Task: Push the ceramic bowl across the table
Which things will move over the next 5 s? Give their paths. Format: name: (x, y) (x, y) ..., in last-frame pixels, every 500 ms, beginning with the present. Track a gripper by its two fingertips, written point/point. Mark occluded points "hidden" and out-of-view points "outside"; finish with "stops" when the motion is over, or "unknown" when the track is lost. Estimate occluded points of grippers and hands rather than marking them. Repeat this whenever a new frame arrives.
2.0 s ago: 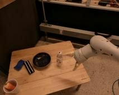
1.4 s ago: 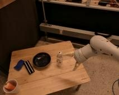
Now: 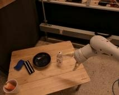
small white bottle: (59, 59) (59, 59) (59, 59) (59, 59) (59, 59) (59, 59) (60, 59) (61, 58) (66, 57) (67, 58) (67, 58)
robot's right gripper: (72, 69)/(62, 56) (70, 65)/(60, 54) (67, 64)/(57, 53) (60, 64)/(50, 54) (56, 66)/(46, 57) (54, 67)/(44, 58) (54, 67)/(45, 58) (56, 66)/(48, 58) (56, 65)/(48, 57) (57, 64)/(50, 56) (59, 61)/(53, 53)

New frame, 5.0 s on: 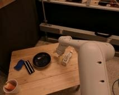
black ceramic bowl: (42, 60) (42, 60) (42, 61) (41, 61) (40, 62) (36, 64) (33, 65) (29, 68) (25, 73) (22, 77) (21, 79)
black and white striped eraser: (29, 67) (29, 67) (29, 67) (29, 67) (29, 67) (24, 69) (21, 70) (17, 70) (14, 71) stops
blue sponge: (19, 65) (19, 65) (19, 65) (19, 65) (19, 65) (18, 65) (16, 66) (14, 66) (12, 67) stops
white cup with orange item: (11, 87) (11, 87) (11, 87) (11, 87) (11, 87) (11, 87) (11, 87) (11, 87) (10, 88) (9, 90) (8, 93)
robot's right gripper: (59, 61)/(53, 53) (57, 61)/(52, 52) (54, 61)/(49, 53) (52, 62)/(46, 54) (49, 62)/(43, 54) (45, 63)/(39, 55) (43, 64)/(36, 57) (39, 66)/(31, 59) (36, 69)/(27, 63) (32, 74)/(22, 69) (32, 74)/(22, 69)

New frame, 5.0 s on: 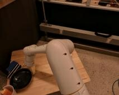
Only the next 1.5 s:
black ceramic bowl: (21, 79) (21, 81) (17, 88) (17, 88)
robot's right gripper: (32, 74)/(22, 69) (32, 75)/(21, 70) (29, 81)/(16, 77) (29, 82)/(16, 78)

